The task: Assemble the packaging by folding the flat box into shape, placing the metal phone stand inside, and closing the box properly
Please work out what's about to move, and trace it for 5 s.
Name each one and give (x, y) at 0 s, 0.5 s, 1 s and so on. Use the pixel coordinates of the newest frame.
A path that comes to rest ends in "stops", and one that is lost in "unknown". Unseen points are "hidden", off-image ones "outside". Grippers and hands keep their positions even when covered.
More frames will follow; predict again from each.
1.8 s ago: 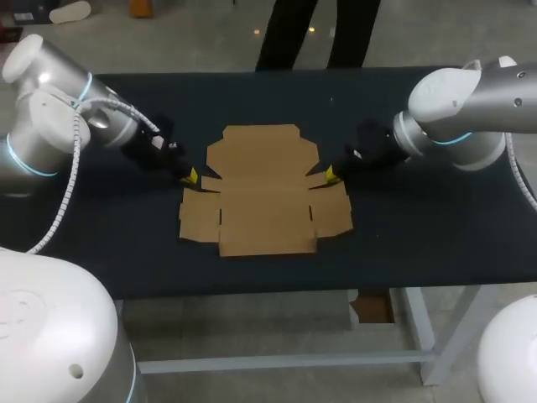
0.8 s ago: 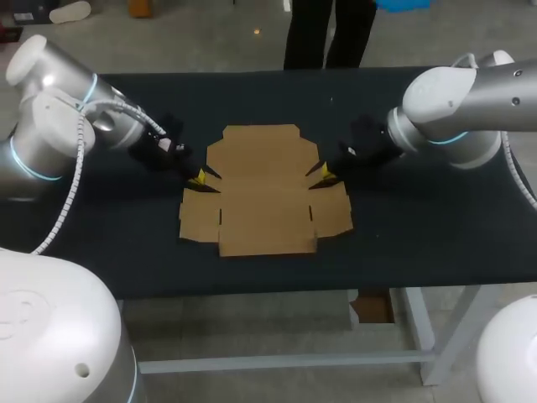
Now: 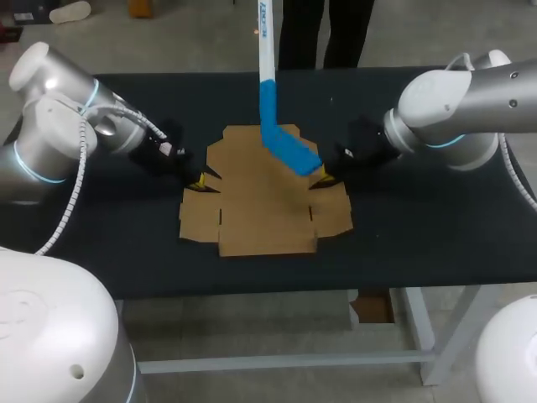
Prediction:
blue and white hockey stick: (277, 99) (278, 134) (278, 136) hidden (201, 20) (315, 30) hidden hidden hidden hidden hidden
robot's left gripper: (200, 183) (206, 180) (210, 180) (214, 180) (219, 180) (224, 181) stops
robot's right gripper: (324, 177) (322, 176) (320, 175) (319, 174) (317, 173) (315, 173) (312, 175) (308, 176) stops

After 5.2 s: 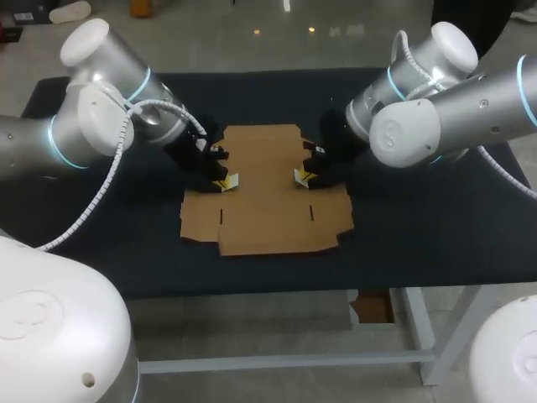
robot's left gripper: (224, 181) (211, 177) (203, 175) (190, 174) (177, 179) (173, 189) (170, 198) (171, 218) (170, 239) (179, 249) (189, 251)
robot's right gripper: (308, 175) (318, 171) (324, 168) (339, 163) (358, 160) (366, 167) (382, 179) (393, 203) (390, 229) (385, 242) (373, 247)

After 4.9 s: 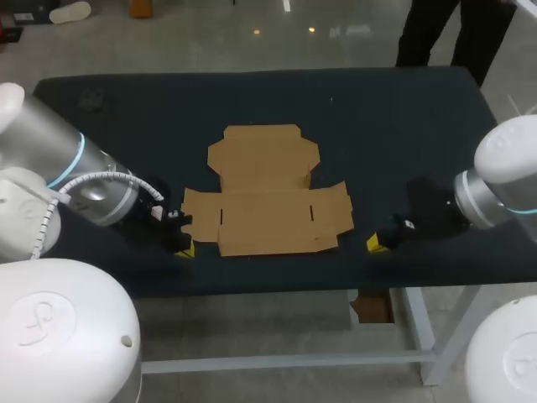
blue and white hockey stick: (527, 6) (521, 7) (510, 9) (510, 5) (515, 3) (519, 2) (522, 2) hidden hidden hidden (532, 4)
robot's left gripper: (187, 250) (196, 250) (202, 252) (205, 252) (208, 252) (208, 251) (209, 251) (209, 250) (210, 251) stops
robot's right gripper: (376, 247) (366, 249) (363, 250) (357, 251) (353, 253) (351, 251) (350, 247) (342, 242) (339, 240) (338, 239) (334, 237)

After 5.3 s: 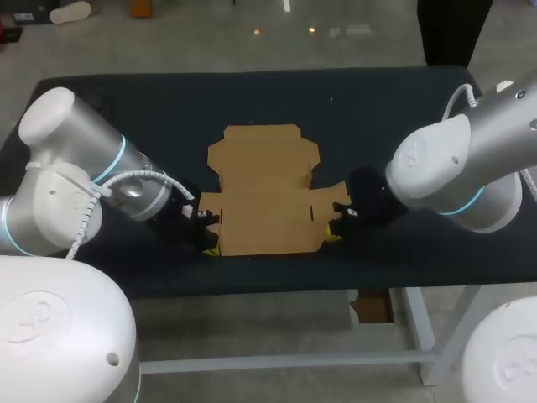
robot's left gripper: (214, 249) (214, 249) (212, 245) (215, 246) (217, 246) (218, 247) (220, 247) (221, 247) (223, 248) (224, 248) (218, 238)
robot's right gripper: (332, 236) (328, 237) (328, 237) (326, 237) (320, 238) (317, 238) (314, 241) (313, 242) (309, 242) (309, 240) (320, 230)

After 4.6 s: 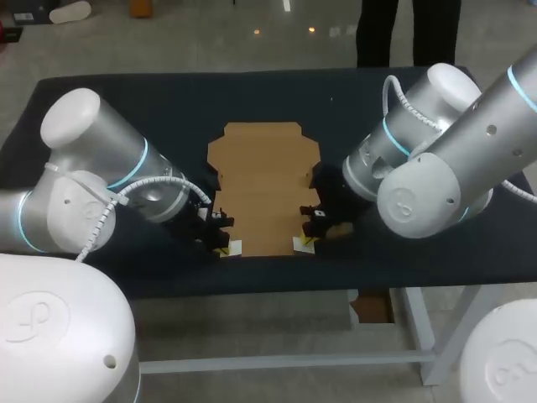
robot's left gripper: (224, 247) (217, 235) (208, 222) (196, 193) (184, 177) (169, 161) (163, 152) (161, 146) stops
robot's right gripper: (309, 238) (324, 228) (338, 211) (347, 185) (348, 167) (352, 160) (352, 153) (351, 157) (341, 161) (330, 159) (317, 153)

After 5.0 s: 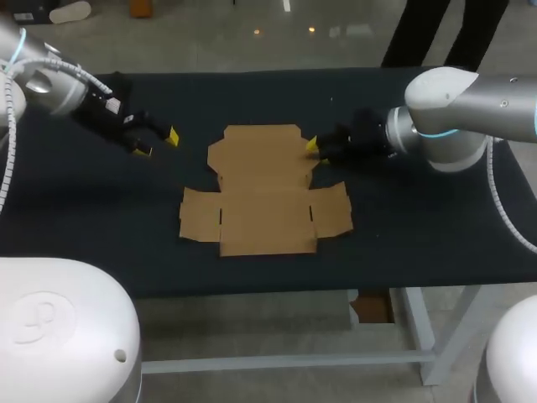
flat brown cardboard box: (265, 192) (264, 192) (263, 190) (268, 187) (271, 181) (270, 171) (269, 162) (264, 155) (257, 147) (253, 144) (253, 142)
robot's left gripper: (158, 144) (155, 147) (157, 147) (158, 146) (160, 142) (173, 129) (193, 121) (206, 111) (219, 106) (224, 104) (225, 102)
robot's right gripper: (317, 153) (309, 153) (312, 148) (319, 138) (319, 134) (325, 122) (328, 116) (323, 110) (316, 104) (312, 101) (312, 99)

